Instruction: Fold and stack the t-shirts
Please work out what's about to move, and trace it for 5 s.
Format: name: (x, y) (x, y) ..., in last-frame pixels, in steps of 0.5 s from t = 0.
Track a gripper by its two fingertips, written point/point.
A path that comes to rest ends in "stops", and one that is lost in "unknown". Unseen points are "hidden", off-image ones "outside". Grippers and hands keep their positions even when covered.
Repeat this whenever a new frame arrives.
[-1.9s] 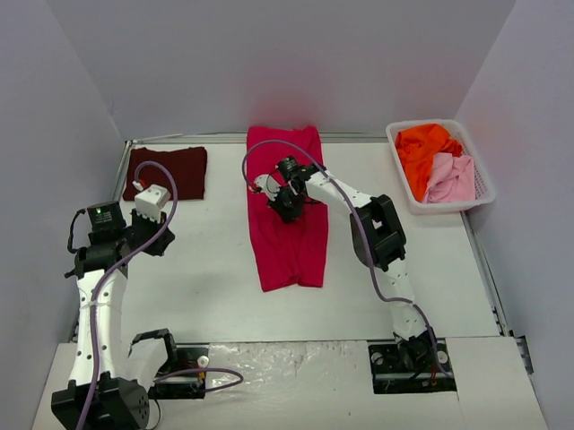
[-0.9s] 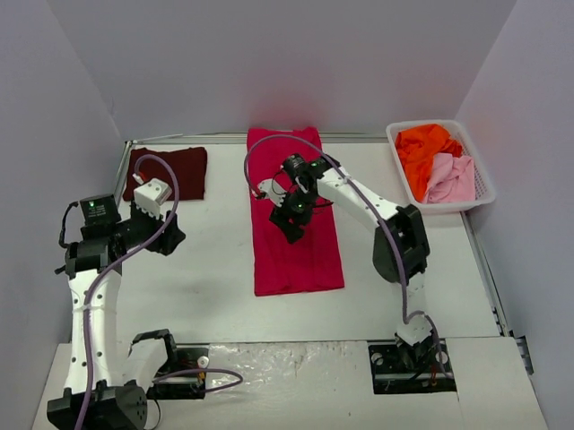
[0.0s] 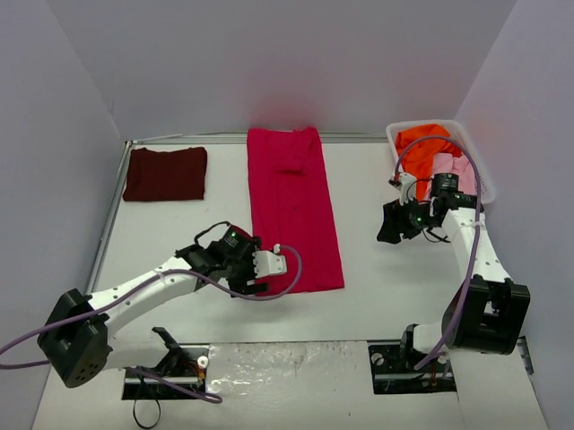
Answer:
robot's left gripper: (246, 257)/(251, 286) (264, 266)/(265, 295) (259, 271)/(259, 289) (261, 285)/(261, 287) (259, 278)/(259, 279) (257, 283)/(257, 284) (256, 283)/(257, 284) (255, 284)/(256, 286) (249, 297)/(248, 298) (254, 285)/(253, 287) (248, 278)/(247, 279)
robot's right gripper: (378, 237)/(389, 230) (381, 233)/(394, 228) (381, 234)/(395, 229) (375, 233)/(388, 226) (343, 263)/(346, 245) (341, 286)/(339, 270) (327, 290)/(325, 275) (326, 285)/(325, 283) (323, 290)/(323, 288) (325, 294)/(324, 292) (326, 282)/(326, 280)

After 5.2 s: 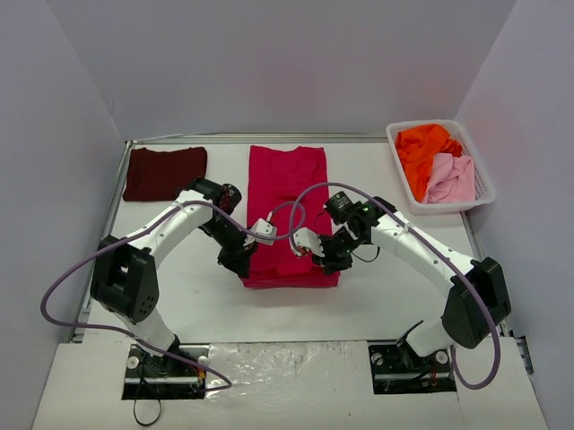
crimson t-shirt: (289, 219) (289, 215) (289, 211) (289, 208) (289, 205) stops
robot's left gripper: (247, 277)/(246, 279) (246, 261)/(246, 262) (245, 235)/(245, 237) (245, 217)/(246, 219) (246, 207)/(246, 209) (247, 204)/(247, 206) (248, 202)/(251, 209) (245, 179)/(250, 191) (172, 175)/(189, 186) (157, 209)/(176, 214) (155, 207)/(174, 212)
robot's right gripper: (325, 273)/(324, 271) (322, 252)/(322, 250) (321, 230)/(320, 228) (321, 210)/(321, 209) (320, 202)/(320, 201) (318, 199)/(318, 198) (319, 207)/(319, 203) (321, 196)/(327, 175) (325, 140)/(349, 115) (296, 150)/(328, 146) (317, 129)/(351, 128)

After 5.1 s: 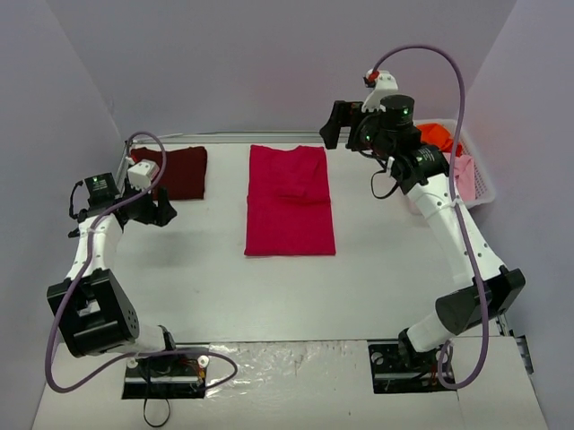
crimson t-shirt: (289, 202) (289, 202) (289, 202) (289, 202) (289, 202) (289, 202) (289, 203) (288, 204) (287, 205) (287, 209) (288, 220)
robot's left gripper: (158, 207)/(177, 213) (222, 219)/(235, 240) (238, 246)/(244, 270) (246, 244)/(251, 267) (248, 248)/(251, 262) (247, 242)/(251, 257) (250, 250)/(250, 252) (247, 253)/(247, 255) (246, 254)/(246, 257) (246, 256)/(246, 258) (247, 260)/(247, 262)
robot's right gripper: (320, 133)/(353, 130) (326, 222)/(349, 202) (332, 257)/(343, 227) (329, 266)/(337, 237) (326, 263)/(333, 234) (326, 263)/(333, 234) (325, 261)/(332, 232) (320, 256)/(326, 228) (318, 259)/(321, 237) (323, 254)/(324, 251) (324, 263)/(324, 261)

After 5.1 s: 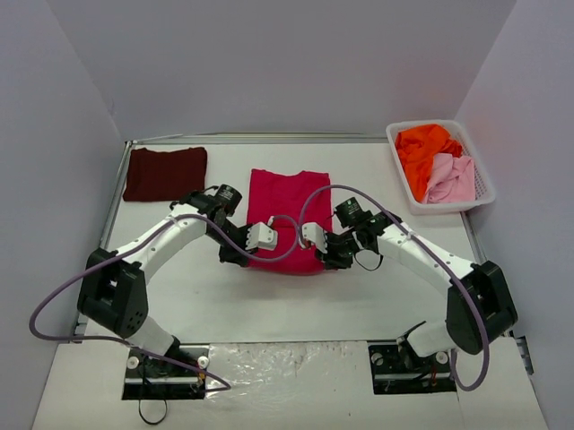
crimson t-shirt: (289, 222) (286, 234) (286, 235) (288, 229) (286, 227) (285, 226) (285, 223) (288, 216) stops
robot's left gripper: (246, 264)/(245, 266) (238, 270)/(238, 273) (241, 261)/(241, 263) (241, 234)/(241, 236) (236, 218)/(237, 220) (237, 212)/(238, 214) (239, 205)/(239, 209) (235, 170)/(242, 186) (191, 157)/(219, 177) (168, 206)/(195, 205) (169, 207)/(197, 207)
robot's right gripper: (325, 267)/(324, 265) (329, 271)/(328, 268) (329, 250)/(329, 248) (328, 228)/(328, 226) (320, 209)/(320, 207) (317, 200)/(317, 199) (313, 198)/(313, 196) (312, 185)/(321, 161) (304, 180)/(322, 150) (274, 246)/(278, 220) (261, 263)/(263, 240)

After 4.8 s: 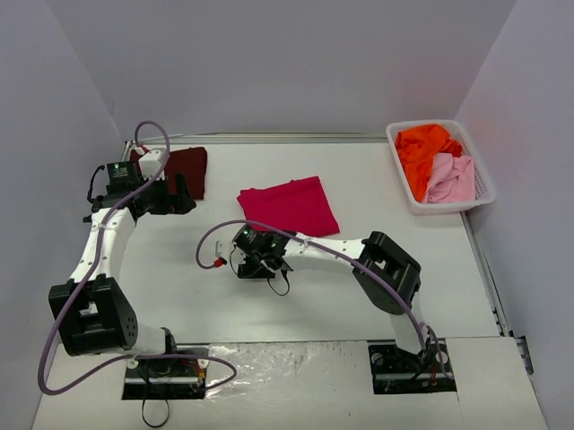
crimson t-shirt: (289, 214) (290, 212) (292, 211) (292, 210) (292, 210) (292, 210) (291, 211) (291, 211) (283, 203) (266, 192) (241, 185)
robot's left gripper: (169, 204)/(196, 204) (170, 213)/(198, 213) (184, 220)/(208, 218) (214, 224)/(230, 212) (236, 228)/(248, 210) (251, 219)/(263, 200) (264, 217)/(265, 215) (265, 216)/(266, 214) (261, 204)/(262, 203) (240, 183)/(242, 183) (215, 168)/(217, 168)
robot's right gripper: (265, 265)/(266, 242) (256, 253)/(258, 236) (261, 243)/(261, 241) (260, 226)/(260, 224) (260, 226)/(260, 224) (260, 226)/(260, 224) (260, 228)/(261, 226) (274, 260)/(277, 228) (335, 236)/(348, 207) (330, 259)/(340, 234) (330, 264)/(340, 241)

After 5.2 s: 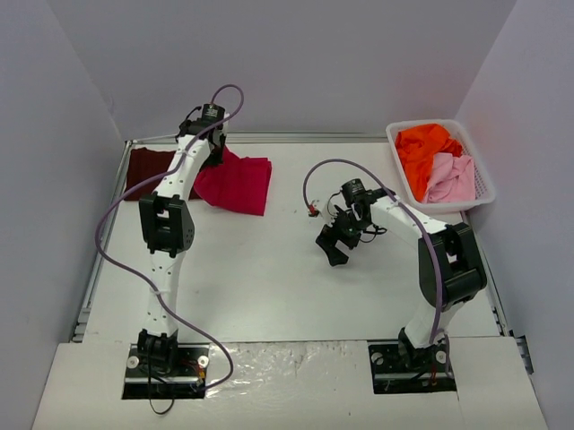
crimson t-shirt: (233, 183) (215, 173) (205, 167) (191, 164) (186, 167) (179, 169) (172, 172) stops
robot's left gripper: (210, 166)/(212, 167) (192, 151)/(194, 152) (185, 138)/(187, 139) (168, 138)/(171, 139) (160, 147)/(163, 147) (149, 149)/(151, 150) (126, 156)/(147, 162) (100, 147)/(131, 152) (135, 217)/(169, 219) (142, 223)/(175, 223) (136, 226)/(169, 224)
robot's right gripper: (331, 264)/(341, 241) (333, 269)/(343, 246) (334, 271)/(344, 248) (334, 271)/(345, 247) (334, 269)/(345, 246) (334, 266)/(346, 243) (336, 265)/(347, 242) (335, 264)/(346, 240) (347, 213)/(375, 195) (361, 225)/(392, 217) (369, 219)/(401, 216)

